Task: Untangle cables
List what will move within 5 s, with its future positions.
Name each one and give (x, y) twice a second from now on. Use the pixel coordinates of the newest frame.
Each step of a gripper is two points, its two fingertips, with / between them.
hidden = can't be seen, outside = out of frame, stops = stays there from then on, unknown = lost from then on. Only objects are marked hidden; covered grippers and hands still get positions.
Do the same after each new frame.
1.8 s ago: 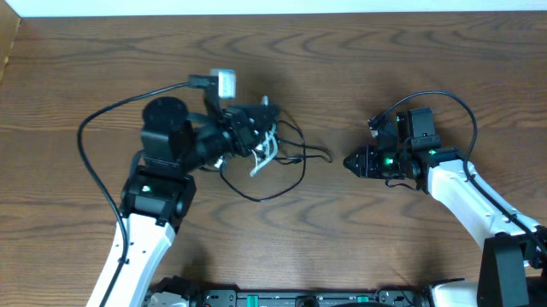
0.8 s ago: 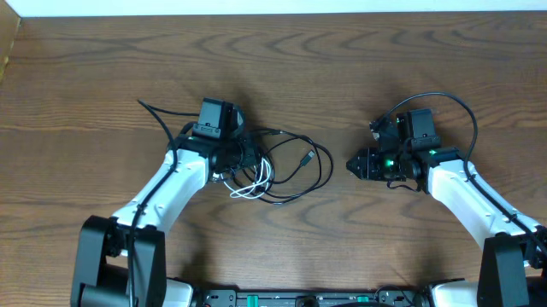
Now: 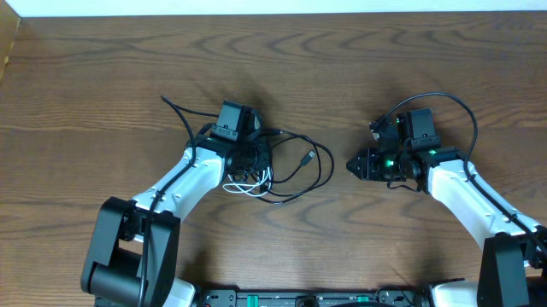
white cable: (250, 180) (282, 164) (287, 167) (305, 164) (314, 160) (306, 177) (301, 179) stops
thick black cable: (292, 164) (312, 152) (326, 157) (339, 162) (347, 164) (343, 169) (333, 164) stops
thin black cable: (280, 169) (292, 168) (300, 172) (310, 173) (315, 167) (315, 162) (303, 169) stops
robot's left gripper: (268, 159)/(269, 159) (306, 134)/(307, 133) (311, 141)/(312, 140) (337, 132)/(338, 132) (331, 130)/(331, 129) (287, 163)/(290, 161) (261, 160)/(280, 152) (279, 161)/(299, 160) (279, 155)/(301, 157) (285, 128)/(308, 131) (293, 150)/(314, 153)
robot's right gripper: (348, 166)/(359, 167) (329, 164)/(338, 163) (320, 162)/(326, 159) (328, 155)/(329, 154) (361, 169)/(366, 171) (363, 172)/(373, 175) (358, 170)/(371, 173) stops

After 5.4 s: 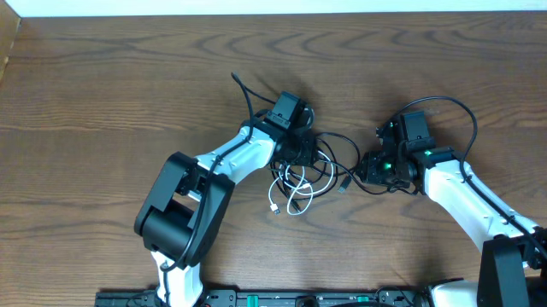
white cable: (301, 182) (303, 190) (306, 175) stops
thick black cable: (334, 164) (346, 177) (332, 138) (324, 142) (323, 143) (321, 145) (325, 150) (327, 145) (322, 137) (324, 131) (330, 127)
robot's left gripper: (305, 157)/(317, 158) (319, 156)/(320, 156) (322, 117)/(324, 118) (323, 109)/(325, 110) (333, 111)/(334, 111) (332, 114)/(333, 115) (338, 128)/(339, 128) (312, 121)/(314, 121) (309, 109)/(311, 109) (332, 90)/(333, 89) (340, 82)/(341, 82)
robot's right gripper: (357, 171)/(371, 174) (357, 171)/(371, 174) (350, 172)/(364, 174) (334, 148)/(351, 145) (334, 133)/(352, 131) (323, 119)/(341, 118) (332, 141)/(352, 144) (356, 151)/(384, 157) (307, 165)/(326, 156) (300, 156)/(312, 144) (317, 139)/(317, 139)

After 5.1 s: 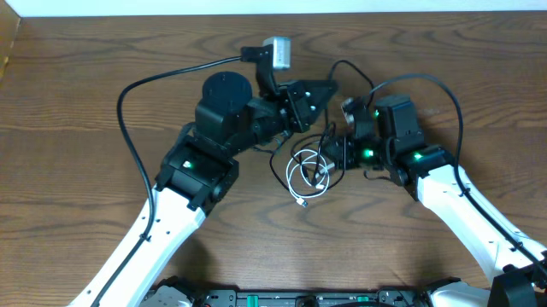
white cable: (308, 175) (317, 175) (321, 174) (318, 170) (316, 169) (316, 169) (316, 169) (316, 169) (316, 169) (317, 175) (325, 187)
thick black cable: (332, 126) (316, 130) (301, 126) (287, 109) (301, 105) (331, 110) (340, 111) (340, 107) (339, 104) (338, 114) (347, 150)
robot's left gripper: (331, 84)/(332, 84) (275, 89)/(277, 88) (237, 53)/(238, 53) (241, 16)/(241, 16) (315, 55)/(315, 55) (343, 56)/(344, 57) (347, 59)/(347, 59) (346, 53)/(346, 54) (344, 48)/(344, 48) (342, 45)/(343, 45) (302, 87)/(317, 82)
robot's right gripper: (323, 152)/(323, 152) (376, 174)/(376, 174) (409, 171)/(415, 175) (391, 152)/(410, 163) (330, 146)/(350, 141) (285, 137)/(300, 115) (287, 125)/(287, 125) (279, 123)/(291, 108) (282, 115)/(288, 107) (285, 111)/(285, 111) (311, 159)/(311, 159)

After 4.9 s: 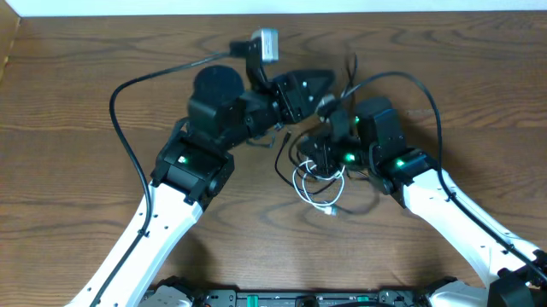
white cable: (318, 184) (355, 200) (356, 191) (365, 170) (372, 157) (375, 157) (379, 158) (383, 160) stops
thick black cable: (342, 145) (369, 172) (357, 141) (389, 112) (411, 94) (418, 91) (436, 90) (441, 101) (493, 65) (516, 96) (509, 151)
thin black cable: (304, 165) (343, 186) (345, 183) (350, 172) (353, 165) stops
robot's left gripper: (317, 78)/(331, 74) (269, 109)/(286, 104) (266, 114)/(283, 109) stops
robot's right gripper: (299, 146)/(299, 146) (331, 149)/(331, 149) (356, 128)/(356, 128) (433, 4)/(433, 4) (453, 13)/(453, 13) (445, 79)/(445, 79) outside (465, 98)/(465, 98) outside outside outside

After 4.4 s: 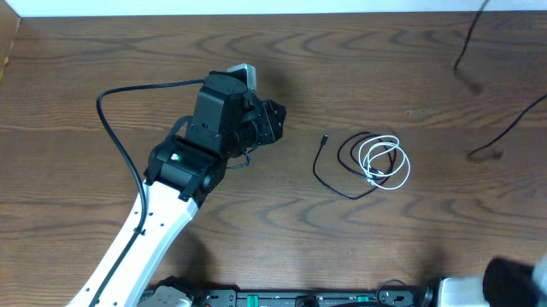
thick black cable: (517, 85) (510, 140) (504, 195) (501, 219) (501, 219) (501, 219) (501, 219) (501, 221) (487, 186) (491, 180) (495, 175)
robot's right gripper: outside outside outside (542, 120)/outside (516, 163)/(544, 189) (476, 206)/(498, 232) (464, 232)/(479, 258) (469, 242)/(472, 247) (477, 219)/(477, 219) outside (516, 146)/(537, 163)

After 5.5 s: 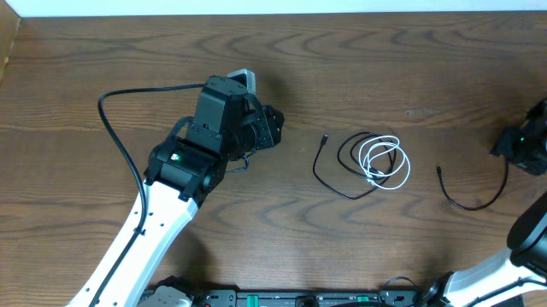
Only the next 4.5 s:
thick black cable: (495, 175) (489, 171) (487, 128) (502, 86) (485, 82) (497, 133) (527, 148) (502, 153) (477, 158) (472, 159)
robot's left gripper: (264, 122)/(281, 117) (266, 115)/(283, 110) (266, 113)/(284, 109) (266, 113)/(284, 109) (267, 112)/(284, 108) (267, 112)/(284, 108) (267, 112)/(284, 108) (267, 112)/(284, 108) (265, 116)/(283, 111) (242, 123)/(274, 114)
robot's right gripper: (496, 150)/(521, 162) (503, 163)/(504, 163) (483, 134)/(483, 134) outside (496, 32)/(496, 32) (509, 117)/(509, 117) outside (497, 87)/(527, 94) (451, 124)/(481, 130) (428, 145)/(458, 149)

